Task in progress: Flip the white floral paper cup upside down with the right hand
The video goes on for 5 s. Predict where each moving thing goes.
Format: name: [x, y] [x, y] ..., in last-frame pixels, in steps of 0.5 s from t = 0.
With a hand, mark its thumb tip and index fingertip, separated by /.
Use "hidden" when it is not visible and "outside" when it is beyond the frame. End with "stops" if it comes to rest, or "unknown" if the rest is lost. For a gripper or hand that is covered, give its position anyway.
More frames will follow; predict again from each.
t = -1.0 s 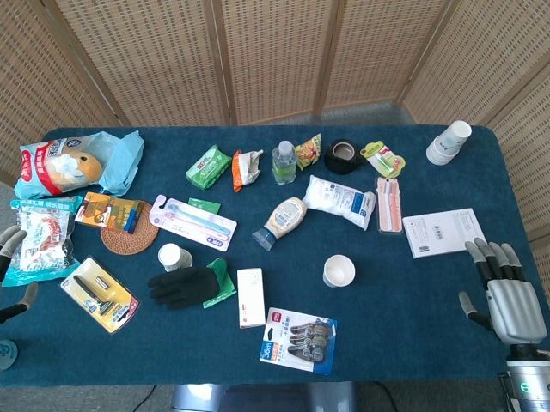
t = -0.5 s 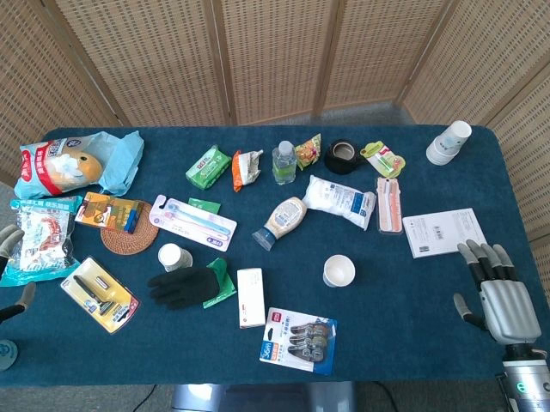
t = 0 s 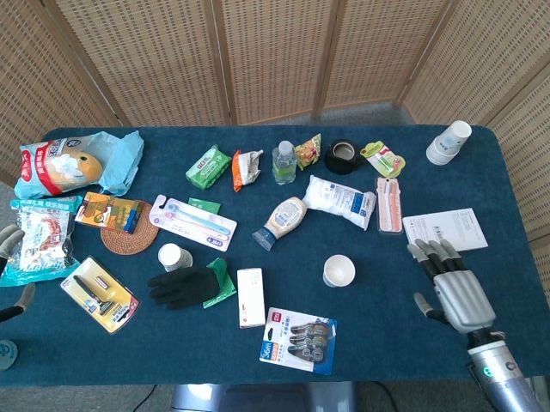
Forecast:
white floral paper cup: [339, 271] [339, 271] [339, 271] [339, 271] [339, 271] [338, 271] [333, 270] [324, 268] [321, 262] [330, 267] [340, 267]
right robot hand: [418, 295]/[410, 246] [371, 294]/[353, 250] [354, 295]/[333, 254] [344, 295]/[321, 255] [343, 291]/[320, 255] [341, 289]/[323, 257] [336, 285]/[322, 257] [328, 279]/[317, 251] [327, 271]/[319, 244] [335, 279]/[325, 247] [355, 274]/[345, 232]

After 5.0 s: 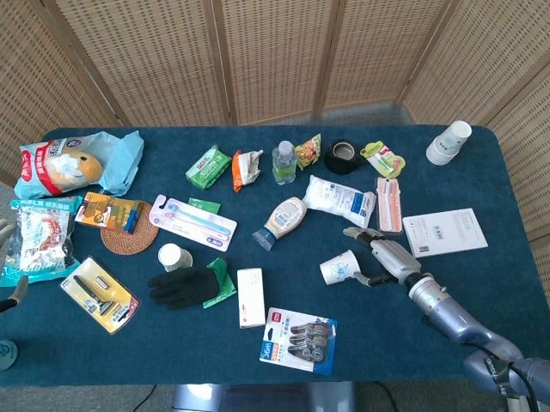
white floral paper cup: [340, 267] [340, 267] [340, 267] [340, 267] [342, 268] [341, 270] [334, 268] [326, 265] [327, 264] [337, 266] [340, 266]
right robot hand: [355, 274]/[345, 232] [356, 283]/[336, 243] [348, 289]/[325, 251] [348, 286]/[324, 249] [346, 286]/[326, 254] [343, 285]/[328, 258] [336, 281]/[324, 255] [329, 280]/[318, 251] [331, 278]/[320, 249] [341, 279]/[327, 245] [351, 271]/[337, 232]

